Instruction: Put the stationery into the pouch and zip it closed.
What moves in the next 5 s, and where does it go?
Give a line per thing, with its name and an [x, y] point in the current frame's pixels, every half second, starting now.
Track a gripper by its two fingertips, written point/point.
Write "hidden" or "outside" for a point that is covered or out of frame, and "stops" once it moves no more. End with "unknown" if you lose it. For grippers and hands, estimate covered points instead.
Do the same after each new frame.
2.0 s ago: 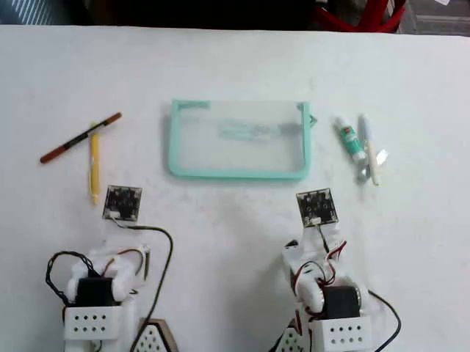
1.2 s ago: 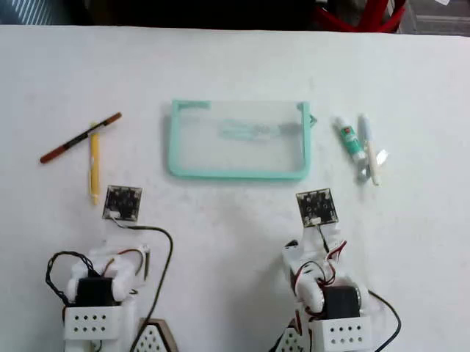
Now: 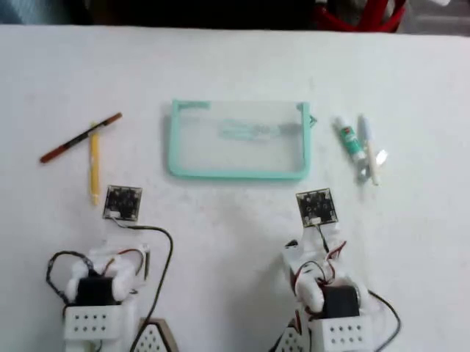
right gripper: [295, 240]/[303, 239] [295, 240]/[303, 239] [295, 240]/[303, 239] [295, 240]/[303, 239] [295, 240]/[303, 239] [295, 240]/[303, 239] [295, 240]/[303, 239] [295, 240]/[303, 239] [295, 240]/[303, 239] [295, 234]/[303, 233] [295, 206]/[304, 205]

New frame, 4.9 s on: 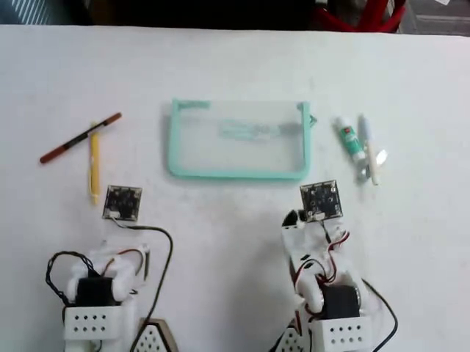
left gripper: [120, 244]/[127, 246] [120, 244]/[127, 246] [126, 230]/[133, 232] [157, 195]/[163, 198] [171, 171]/[178, 174] [171, 157]/[178, 159] [173, 144]/[180, 146] [175, 131]/[182, 134] [173, 127]/[181, 129] stops
right gripper: [294, 210]/[302, 210] [302, 186]/[312, 185] [325, 169]/[335, 169] [343, 167]/[352, 168] [343, 168]/[352, 169] [334, 173]/[343, 173] [321, 181]/[329, 180] [307, 188]/[315, 187] [325, 183]/[335, 183] [327, 154]/[337, 153] [321, 128]/[330, 127]

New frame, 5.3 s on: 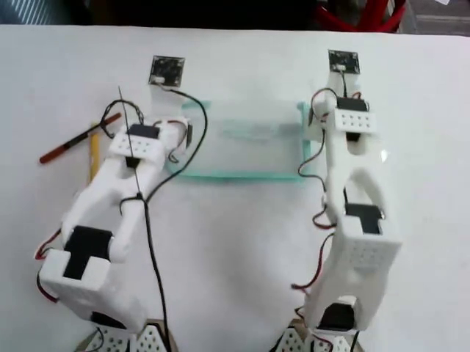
translucent pouch with teal zipper: [239, 139] [239, 139] [236, 140] [232, 141] [231, 142] [229, 143] [227, 144] [225, 145] [223, 146] [221, 144] [219, 143]
left gripper: [171, 128]/[178, 130] [171, 128]/[178, 130] [170, 128]/[177, 129] [168, 127]/[176, 128] [168, 127]/[175, 128] [168, 128]/[179, 130] [166, 131]/[186, 135] [165, 134]/[194, 139] [164, 136]/[198, 142] stops
right gripper: [323, 119]/[333, 118] [312, 110]/[323, 109] [302, 115]/[315, 112] [292, 119]/[307, 115] [291, 124]/[308, 115] [293, 126]/[312, 115] [297, 127]/[316, 115] [302, 127]/[321, 115] [302, 127]/[321, 115] [296, 125]/[314, 113] [290, 123]/[307, 111]

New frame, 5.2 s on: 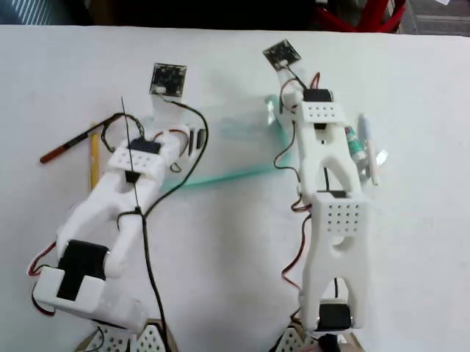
translucent pouch with teal zipper: [218, 143] [215, 144] [206, 148] [205, 149] [198, 151] [199, 150] [201, 149] [201, 149] [202, 149] [209, 148] [237, 135]
left gripper: [164, 136]/[198, 142] [164, 136]/[198, 142] [164, 136]/[198, 142] [164, 136]/[198, 142] [164, 136]/[198, 142] [164, 136]/[198, 142] [164, 136]/[198, 142] [164, 136]/[198, 142] [164, 136]/[198, 142] [165, 136]/[201, 142] [168, 136]/[211, 146]
right gripper: [287, 122]/[304, 111] [284, 118]/[301, 107] [273, 120]/[291, 109] [272, 116]/[290, 103] [268, 133]/[287, 113] [268, 149]/[302, 120] [269, 154]/[310, 126] [269, 156]/[292, 135] [270, 156]/[278, 143] [279, 149]/[282, 144] [298, 128]/[303, 123]

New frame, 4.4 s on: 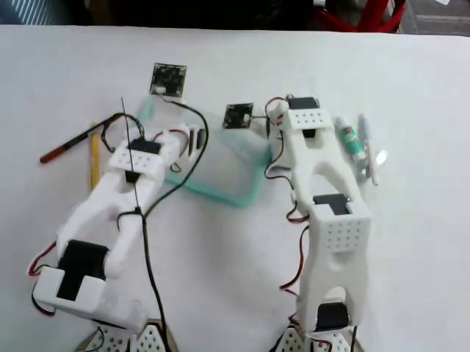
translucent pouch with teal zipper: [203, 150] [232, 138] [258, 121] [278, 118] [297, 116] [238, 129] [234, 159] [230, 183] [225, 178] [227, 164] [222, 157]
left gripper: [164, 136]/[198, 142] [169, 132]/[211, 140] [167, 151]/[212, 170] [170, 158]/[215, 180] [173, 165]/[218, 191] [156, 183]/[204, 212] [142, 187]/[191, 214] [140, 190]/[186, 218] [178, 187]/[218, 222] [191, 177]/[237, 202] [189, 169]/[219, 182]
right gripper: [274, 153]/[278, 147] [297, 133]/[302, 128] [303, 107]/[308, 102] [304, 103]/[309, 98] [305, 99]/[311, 94] [239, 120]/[245, 113] [231, 158]/[245, 147] [222, 188]/[243, 172] [218, 175]/[242, 158] [240, 149]/[267, 136] [251, 144]/[273, 128]

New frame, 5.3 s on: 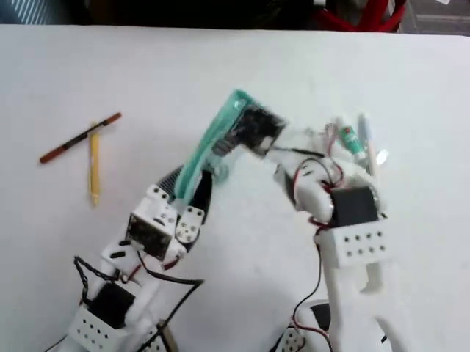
translucent pouch with teal zipper: [219, 153] [227, 149] [235, 135] [234, 136] [236, 143] [237, 142] [236, 141] [235, 141] [234, 140] [235, 141] [237, 143]
left gripper: [188, 164]/[208, 169] [196, 160]/[220, 164] [207, 136]/[228, 137] [205, 139]/[228, 140] [212, 146]/[238, 149] [212, 147]/[239, 150] [209, 147]/[238, 149] [208, 147]/[237, 148] [207, 147]/[237, 147] [207, 147]/[237, 147] [209, 150]/[246, 153]
right gripper: [258, 141]/[278, 123] [319, 114]/[330, 110] [323, 117]/[334, 117] [297, 105]/[308, 102] [255, 106]/[266, 99] [258, 98]/[269, 92] [272, 94]/[281, 89] [269, 94]/[278, 89] [261, 90]/[270, 84] [268, 86]/[278, 81] [273, 82]/[292, 76]

